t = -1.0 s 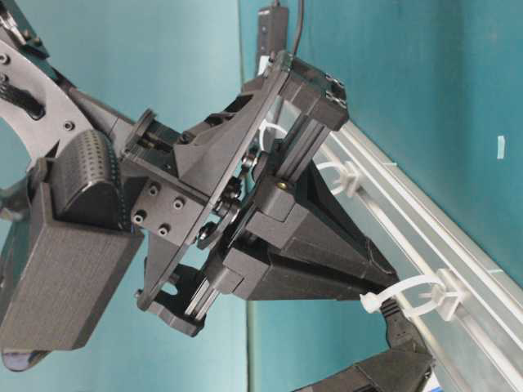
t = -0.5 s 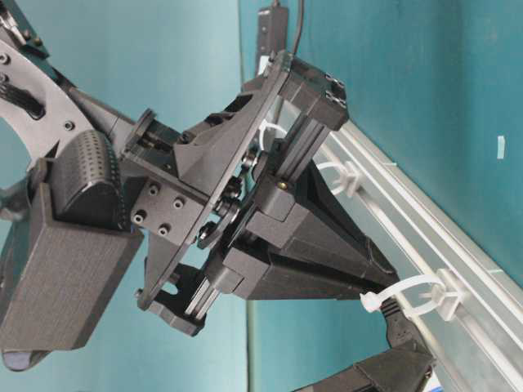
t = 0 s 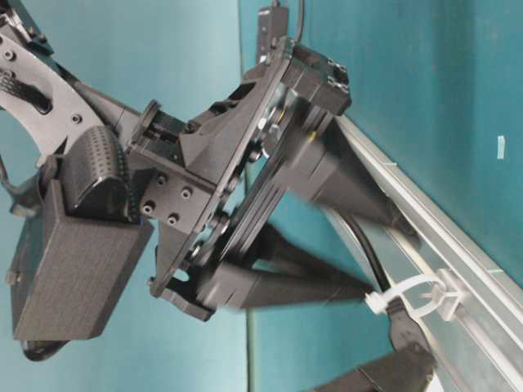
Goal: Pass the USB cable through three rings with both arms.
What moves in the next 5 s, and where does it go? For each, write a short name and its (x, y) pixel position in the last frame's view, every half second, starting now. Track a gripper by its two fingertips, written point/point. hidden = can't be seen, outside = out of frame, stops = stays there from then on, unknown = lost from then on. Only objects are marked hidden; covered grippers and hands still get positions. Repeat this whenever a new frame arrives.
black USB cable: (324, 198) (327, 206) (332, 208) (335, 208) (336, 208) (337, 207) (337, 207) (347, 205) stops
left gripper: (419, 244)/(378, 292) (416, 235)/(354, 297) (371, 201)/(314, 249) (352, 204)/(296, 242) (342, 212)/(286, 247) (313, 240)/(268, 251) (294, 258)/(250, 260) (293, 258)/(251, 259) (248, 256)/(212, 256) (176, 189)/(158, 187) (120, 124)/(113, 126)

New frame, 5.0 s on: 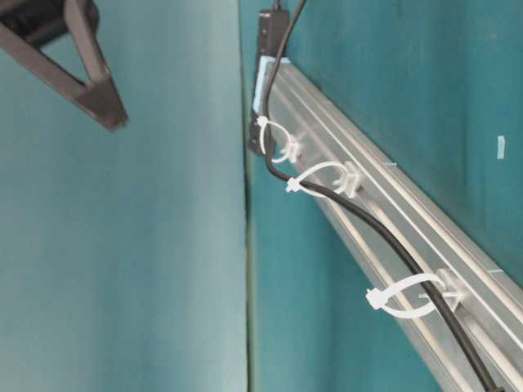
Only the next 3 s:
left gripper: (120, 124)/(114, 127) (77, 80)/(69, 81) outside outside outside outside outside

